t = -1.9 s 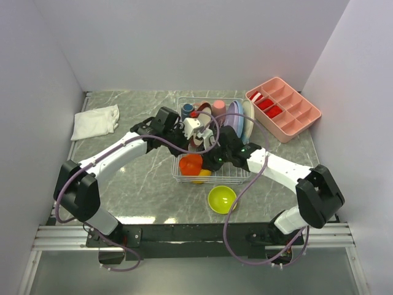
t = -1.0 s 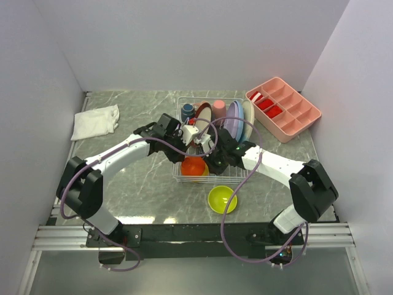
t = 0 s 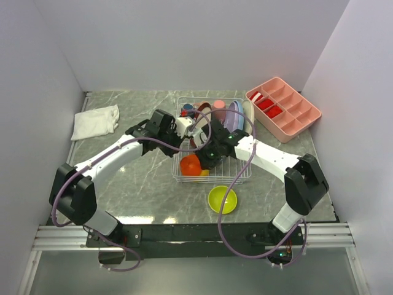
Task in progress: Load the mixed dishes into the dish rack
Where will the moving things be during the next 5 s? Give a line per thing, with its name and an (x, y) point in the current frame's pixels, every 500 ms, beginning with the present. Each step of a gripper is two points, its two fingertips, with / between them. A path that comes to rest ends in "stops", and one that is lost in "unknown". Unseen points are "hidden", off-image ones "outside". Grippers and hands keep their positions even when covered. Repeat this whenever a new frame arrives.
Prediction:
robot's left gripper: (179, 152)/(179, 152) (175, 150)/(175, 150) (175, 152)/(178, 154) (167, 144)/(181, 155) (191, 145)/(197, 162) (184, 166)/(183, 182) (182, 157)/(182, 174) (183, 155)/(184, 172) (184, 157)/(185, 170) (183, 157)/(183, 165) (179, 150)/(180, 158)
robot's right gripper: (201, 168)/(202, 167) (197, 166)/(198, 164) (195, 170)/(196, 168) (193, 170)/(195, 168) (198, 172)/(203, 162) (207, 165)/(212, 155) (210, 166)/(215, 156) (213, 163)/(219, 154) (214, 163)/(220, 154) (215, 164)/(221, 154) (211, 169)/(215, 159)

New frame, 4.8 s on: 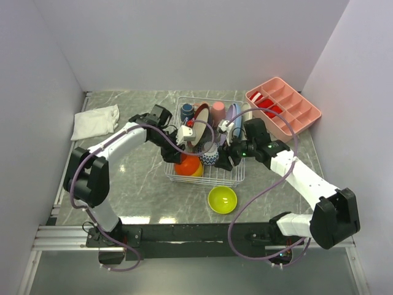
red-orange bowl: (187, 164) (183, 160) (189, 165) (190, 166) (190, 166) (194, 166) (207, 168) (220, 170) stops
yellow bowl: (192, 168) (190, 168) (188, 168) (187, 168) (187, 168) (187, 168) (188, 168) (188, 169) (189, 170) (184, 169) (182, 169)
blue and white patterned bowl: (208, 154) (208, 154) (209, 155) (209, 155) (209, 155) (208, 155) (207, 155) (206, 154) (205, 154) (201, 154) (200, 154)
robot's left gripper: (180, 154)/(181, 163) (177, 148)/(178, 156) (174, 145)/(176, 154) (175, 137)/(180, 154) (168, 138)/(177, 151) (168, 138)/(177, 150) (170, 134)/(180, 146) (170, 133)/(180, 145) (170, 132)/(180, 144) (167, 131)/(178, 143) (167, 131)/(178, 143)
robot's right gripper: (214, 165)/(220, 155) (202, 170)/(203, 168) (192, 164)/(192, 163) (198, 173)/(202, 158) (190, 168)/(194, 157) (191, 166)/(195, 158) (207, 164)/(209, 155) (222, 165)/(223, 162) (222, 158)/(223, 155) (207, 148)/(208, 146) (204, 153)/(205, 149)

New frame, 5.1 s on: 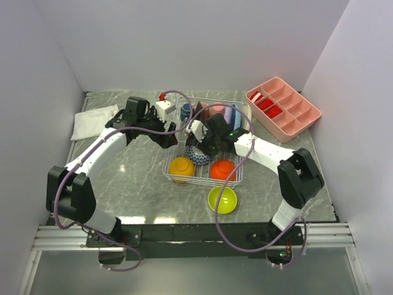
lime green bowl: (222, 200) (222, 200) (222, 200) (217, 182) (211, 165) (206, 156) (206, 163) (203, 166) (206, 167) stops
robot's left gripper: (165, 130)/(177, 142) (150, 114)/(168, 125) (150, 114)/(168, 125) (147, 120)/(165, 132) (145, 121)/(162, 133) (162, 126)/(162, 126) (175, 129)/(175, 129) (187, 157)/(187, 157) (199, 168)/(199, 168) (196, 159)/(199, 173) (197, 150)/(201, 169)
robot's right gripper: (205, 153)/(208, 147) (226, 159)/(229, 149) (243, 205)/(238, 192) (231, 215)/(224, 206) (224, 197)/(224, 197) (209, 155)/(209, 155) (211, 163)/(211, 163) (208, 164)/(208, 164) (208, 167)/(207, 166) (211, 169)/(209, 166) (215, 169)/(212, 163)

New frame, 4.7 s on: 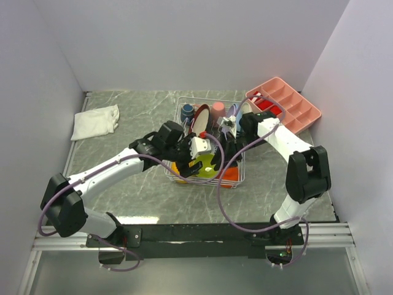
lime green bowl: (205, 166) (208, 166) (206, 165) (208, 161) (211, 156) (213, 158) (215, 161) (217, 159) (219, 156) stops
robot's left gripper: (195, 154)/(199, 173) (204, 153)/(210, 170) (214, 162)/(222, 174) (217, 167)/(220, 171) (217, 163)/(217, 163) (215, 159)/(215, 159) (211, 157)/(211, 157) (214, 151)/(214, 151) (216, 150)/(216, 150) stops
robot's right gripper: (214, 168)/(211, 163) (224, 175)/(224, 162) (238, 159)/(249, 149) (243, 158)/(255, 149) (242, 159)/(253, 152) (236, 161)/(246, 157) (230, 158)/(238, 162) (230, 159)/(234, 165) (227, 161)/(231, 166) (226, 160)/(230, 166) (226, 159)/(229, 163)

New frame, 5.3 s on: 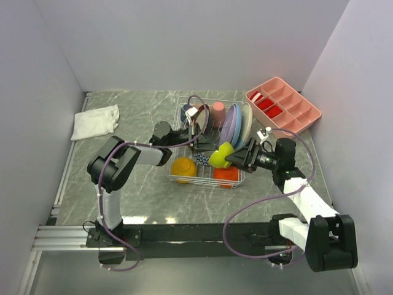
yellow bowl: (184, 170) (184, 170) (184, 170) (183, 169) (183, 169) (183, 169) (183, 168) (183, 165) (184, 162) stops
lime green bowl: (222, 155) (220, 155) (222, 159) (206, 166) (205, 167) (205, 167) (205, 168) (203, 170) stops
robot's left gripper: (218, 148)/(218, 148) (218, 146)/(218, 146) (202, 136)/(205, 135) (178, 128)/(184, 132) (153, 125)/(162, 129) (148, 128)/(157, 131) (150, 129)/(159, 131) (151, 126)/(160, 128) (151, 126)/(160, 128) (151, 124)/(160, 126) (152, 123)/(161, 125)
robot's right gripper: (225, 158)/(230, 163) (226, 160)/(229, 164) (229, 147)/(234, 147) (223, 153)/(229, 150) (207, 155)/(213, 149) (211, 159)/(211, 159) (222, 172)/(222, 172) (230, 159)/(230, 159) (217, 171)/(217, 171) (215, 180)/(215, 180) (222, 161)/(222, 161)

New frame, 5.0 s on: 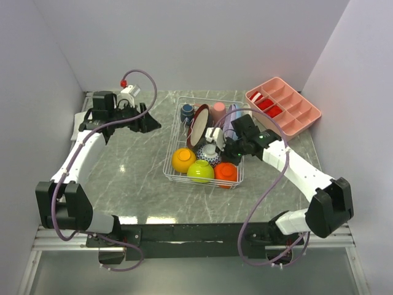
robot's left gripper: (152, 123)/(161, 125) (187, 146)/(187, 146) (204, 159)/(204, 159) (207, 166)/(208, 169) (187, 129)/(196, 143) (165, 123)/(177, 133) (163, 124)/(175, 134) (165, 126)/(176, 135) stops
robot's right gripper: (222, 161)/(222, 161) (211, 156)/(211, 156) (207, 156)/(207, 156) (208, 146)/(208, 146) (205, 154)/(214, 145) (196, 168)/(205, 160) (196, 167)/(206, 160) (198, 165)/(207, 158) (199, 164)/(209, 158) (197, 170)/(205, 164) (195, 169)/(204, 163)

